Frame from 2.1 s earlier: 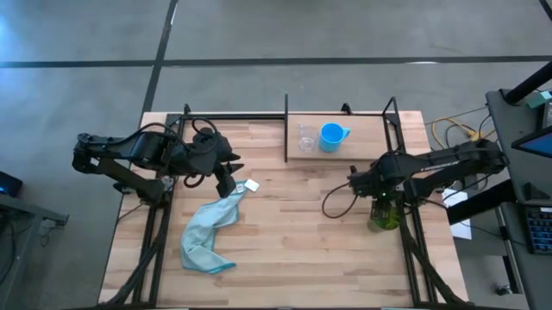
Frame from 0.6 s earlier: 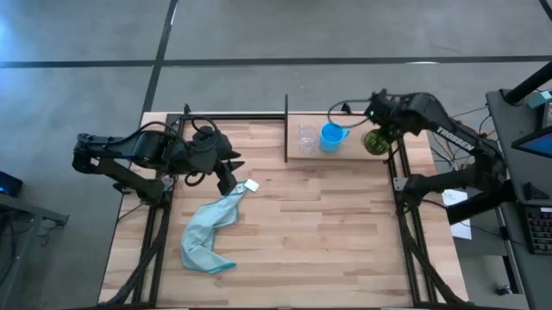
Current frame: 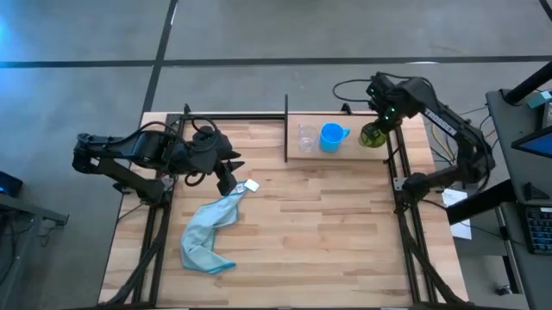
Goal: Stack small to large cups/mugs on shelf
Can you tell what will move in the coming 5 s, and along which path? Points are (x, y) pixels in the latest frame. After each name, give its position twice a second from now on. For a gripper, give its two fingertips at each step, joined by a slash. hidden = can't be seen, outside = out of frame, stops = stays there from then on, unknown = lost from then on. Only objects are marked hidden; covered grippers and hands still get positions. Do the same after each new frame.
robot's left gripper: (241, 155)/(244, 161) (241, 155)/(244, 161) (241, 155)/(244, 161) (241, 155)/(244, 161) (246, 153)/(249, 159) (248, 156)/(248, 156) (237, 153)/(237, 153) (241, 134)/(241, 134) (235, 151)/(235, 151) (211, 147)/(211, 147) (194, 142)/(194, 142)
robot's right gripper: (383, 130)/(383, 130) (376, 131)/(377, 131) (375, 131)/(378, 128) (375, 119)/(379, 117) (376, 110)/(379, 110) (380, 126)/(380, 126) (399, 143)/(399, 143) (384, 157)/(384, 157) (375, 171)/(375, 171) (374, 172)/(374, 172) (366, 172)/(366, 172)

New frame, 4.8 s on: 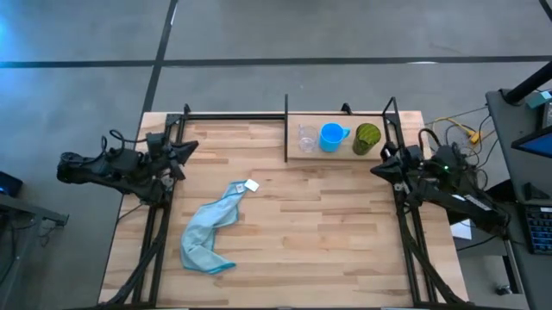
robot's left gripper: (203, 144)/(203, 144) (184, 139)/(184, 139) (205, 157)/(205, 157) (208, 157)/(208, 157) (208, 158)/(208, 158) (215, 165)/(215, 165) (215, 162)/(215, 162) (216, 171)/(216, 171) (216, 172)/(216, 172) (218, 180)/(218, 180) (218, 180)/(218, 180)
robot's right gripper: (371, 170)/(371, 170) (373, 168)/(373, 168) (365, 171)/(365, 171) (365, 175)/(365, 175) (360, 182)/(360, 182) (351, 171)/(351, 171) (351, 171)/(351, 171) (351, 171)/(351, 171) (351, 172)/(351, 172) (347, 175)/(347, 175) (347, 176)/(347, 176)

